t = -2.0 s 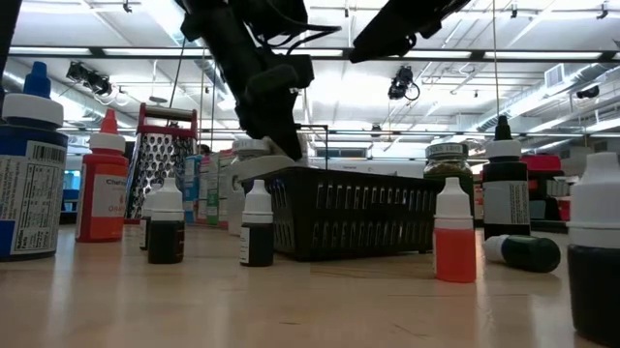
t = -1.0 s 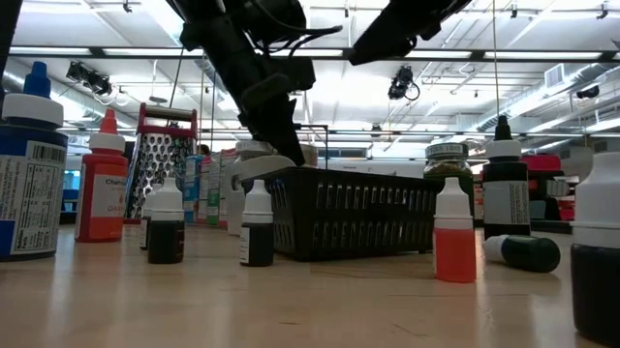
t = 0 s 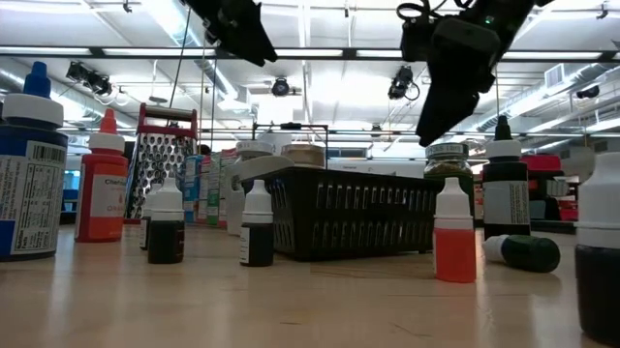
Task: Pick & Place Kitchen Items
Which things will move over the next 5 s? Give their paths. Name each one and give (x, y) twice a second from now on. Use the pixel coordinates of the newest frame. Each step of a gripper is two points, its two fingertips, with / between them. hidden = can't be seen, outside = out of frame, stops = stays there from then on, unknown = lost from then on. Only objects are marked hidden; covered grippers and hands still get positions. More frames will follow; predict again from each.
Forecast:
green herb jar with silver lid: (449, 192) (449, 192) (450, 190) (403, 122) (356, 93) (341, 143) (332, 185) (329, 194) stops
robot's right gripper: (421, 137)/(424, 146) (435, 162)/(439, 169) (440, 176)/(442, 181) (415, 116)/(412, 124) (346, 64)/(349, 77) (336, 124)/(344, 130) (328, 172)/(337, 173) (312, 168)/(324, 172) (320, 113)/(326, 127) (385, 23)/(377, 54) outside

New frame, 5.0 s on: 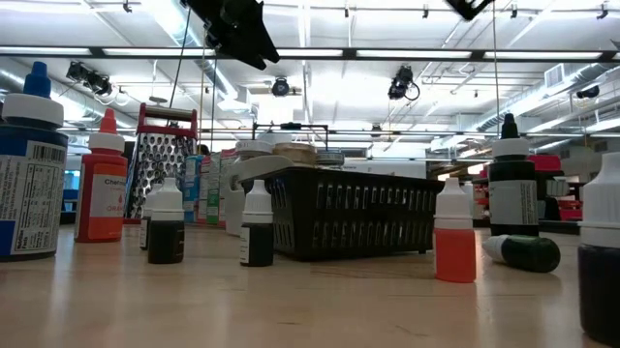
taco seasoning packet: hidden hidden hidden hidden (584, 102) (463, 42) (353, 49) (354, 127) (358, 176) (358, 186) (355, 189)
robot's right gripper: outside outside outside outside (605, 52)/(600, 54) outside (352, 16)/(352, 16) (344, 92)/(344, 92) (351, 140)/(351, 140) (345, 142)/(345, 142) (345, 142)/(345, 140)

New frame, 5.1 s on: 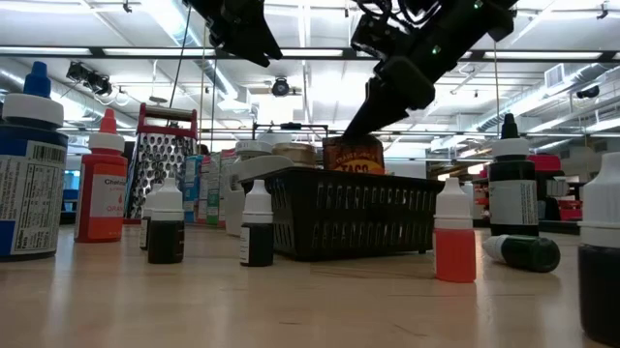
robot's left gripper: (269, 65)/(281, 59) (269, 65)/(281, 59) (269, 65)/(281, 58) (269, 65)/(282, 56) (270, 63)/(283, 55) (276, 57)/(288, 49) stops
robot's right gripper: (345, 137)/(345, 135) (379, 38)/(376, 48) outside outside outside outside outside outside outside outside outside

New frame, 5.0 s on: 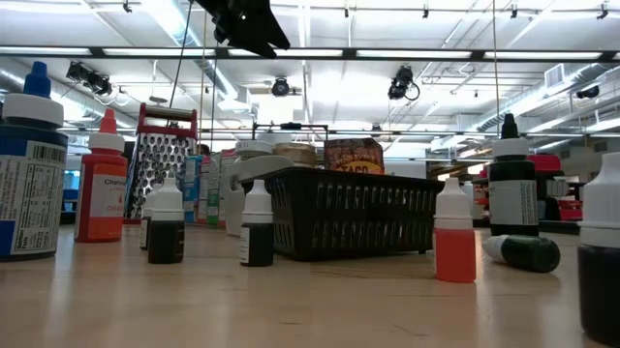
orange spice jar with black lid: hidden hidden (358, 54) (348, 108) (338, 162) (328, 192) stops
robot's right gripper: outside outside (329, 15)/(331, 36) (296, 104)/(303, 118) (305, 145)/(314, 150) (299, 134)/(310, 143) (296, 84)/(301, 101) (362, 27)/(347, 51) outside/(437, 13) (517, 52)/(472, 78) (511, 103)/(474, 127)

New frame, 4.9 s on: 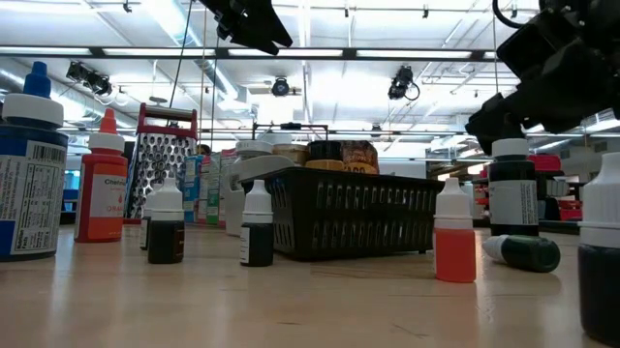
dark green squeeze bottle: (512, 189) (512, 189) (510, 189) (498, 189) (454, 68) (373, 108) (367, 174) (366, 185) (365, 191) (370, 191) (371, 191)
robot's right gripper: (503, 107)/(469, 129) (519, 123)/(482, 145) (525, 148)/(487, 168) (504, 170)/(476, 182) (468, 28)/(444, 49) (368, 87)/(360, 102) (360, 159)/(356, 167) (356, 169)/(355, 176) (355, 172)/(355, 180) (354, 164)/(353, 171) (353, 97)/(349, 107)

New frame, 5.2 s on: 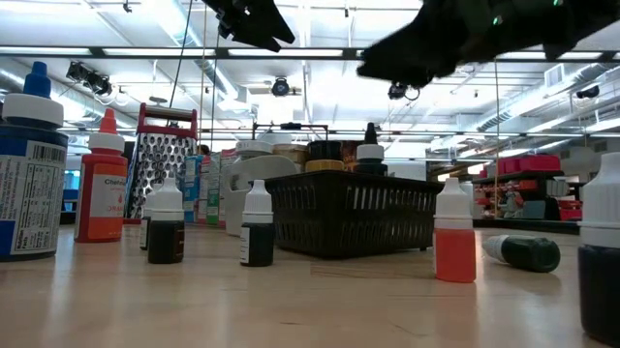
orange squeeze bottle: (103, 183) (103, 183) (103, 183) (103, 183) (103, 183) (103, 183) (103, 183) (103, 183) (100, 183) (111, 176) (128, 165)
robot's left gripper: (280, 50)/(293, 42) (296, 29)/(309, 13) (286, 32)/(303, 23) (248, 75)/(264, 64) (191, 98)/(193, 75) (144, 122)/(151, 111) (130, 130)/(137, 123) (115, 141)/(126, 140) (91, 176)/(105, 180) (112, 187)/(119, 189) (178, 141)/(183, 138)
robot's right gripper: (364, 56)/(359, 70) (417, 26)/(404, 41) (418, 19)/(405, 26) (395, 39)/(393, 40) (398, 54)/(394, 57) (394, 67)/(389, 70) (391, 70)/(386, 73) (390, 65)/(385, 68) (389, 61)/(384, 65) stops

